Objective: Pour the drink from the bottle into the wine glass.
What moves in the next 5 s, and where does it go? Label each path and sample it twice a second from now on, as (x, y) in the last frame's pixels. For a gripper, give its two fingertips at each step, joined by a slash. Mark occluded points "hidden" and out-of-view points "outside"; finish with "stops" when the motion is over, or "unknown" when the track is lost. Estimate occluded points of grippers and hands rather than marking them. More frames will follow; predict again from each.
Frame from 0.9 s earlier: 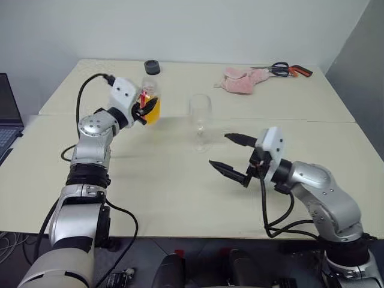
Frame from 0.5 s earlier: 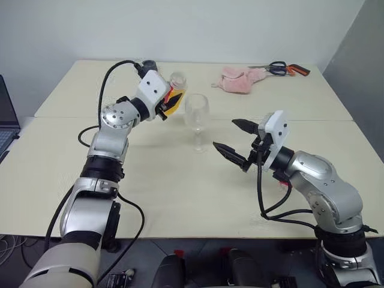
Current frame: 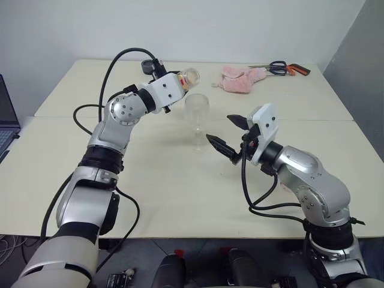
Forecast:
clear bottle of orange drink: (178, 86) (175, 81) (174, 77) (174, 74) (174, 73) stops
left gripper: (179, 71)/(183, 92) (181, 68)/(179, 89) (182, 67)/(178, 87) (183, 65)/(176, 84) (184, 66)/(175, 84) stops
right gripper: (226, 116)/(206, 134) (229, 115)/(209, 133) (235, 118)/(216, 139) (235, 118)/(216, 140) (235, 121)/(216, 142) (235, 121)/(216, 143) stops

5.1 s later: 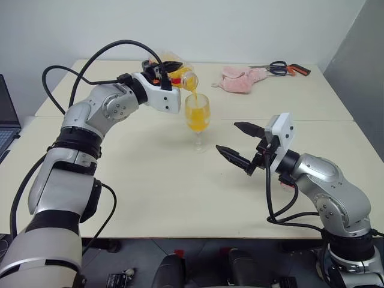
clear bottle of orange drink: (173, 70) (173, 70) (173, 70) (173, 70) (173, 70) (159, 71) (145, 73) (123, 104) (113, 121) stops
left gripper: (183, 64)/(173, 82) (183, 63)/(173, 81) (183, 63)/(174, 81) (184, 63)/(174, 81) (184, 63)/(174, 81) (160, 65)/(163, 76) (136, 66)/(153, 72) (109, 95)/(128, 97) (99, 113)/(118, 113) (95, 118)/(125, 121) (98, 121)/(126, 126)
right gripper: (233, 124)/(215, 145) (233, 124)/(215, 145) (233, 124)/(215, 146) (234, 123)/(216, 145) (233, 122)/(215, 143) (227, 126)/(211, 149) (222, 129)/(207, 155) (212, 136)/(199, 163) (206, 139)/(193, 166) (210, 140)/(197, 166) (217, 141)/(203, 166)

